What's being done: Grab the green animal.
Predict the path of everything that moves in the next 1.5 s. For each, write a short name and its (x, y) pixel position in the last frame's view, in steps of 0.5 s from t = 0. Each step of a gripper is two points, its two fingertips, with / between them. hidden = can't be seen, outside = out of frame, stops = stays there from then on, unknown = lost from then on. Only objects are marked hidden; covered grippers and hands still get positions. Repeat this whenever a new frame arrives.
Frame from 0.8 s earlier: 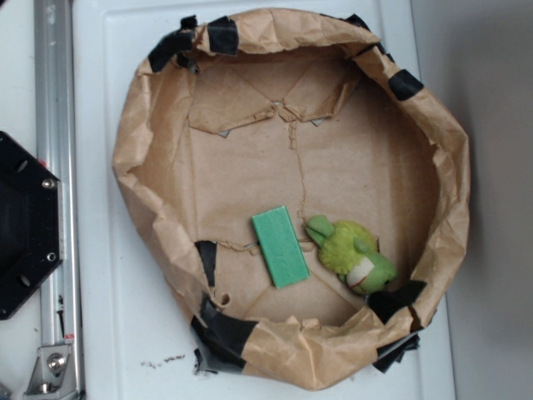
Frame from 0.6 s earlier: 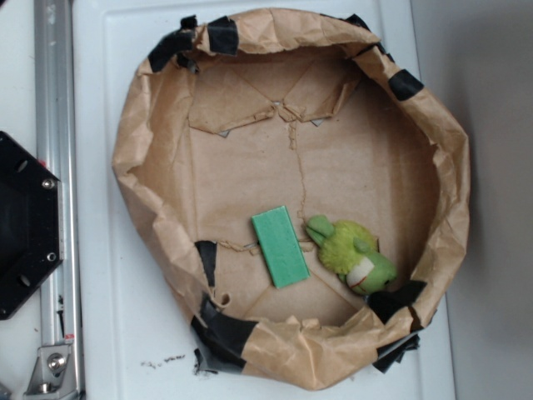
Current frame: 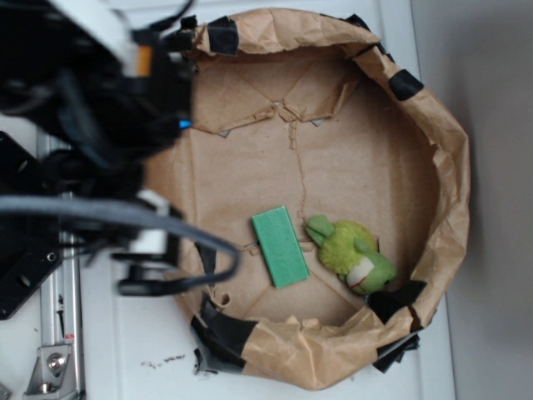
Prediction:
black robot gripper: (117, 190)/(125, 121) (260, 189)/(286, 130) (289, 226)/(319, 173) (317, 263)/(353, 216)

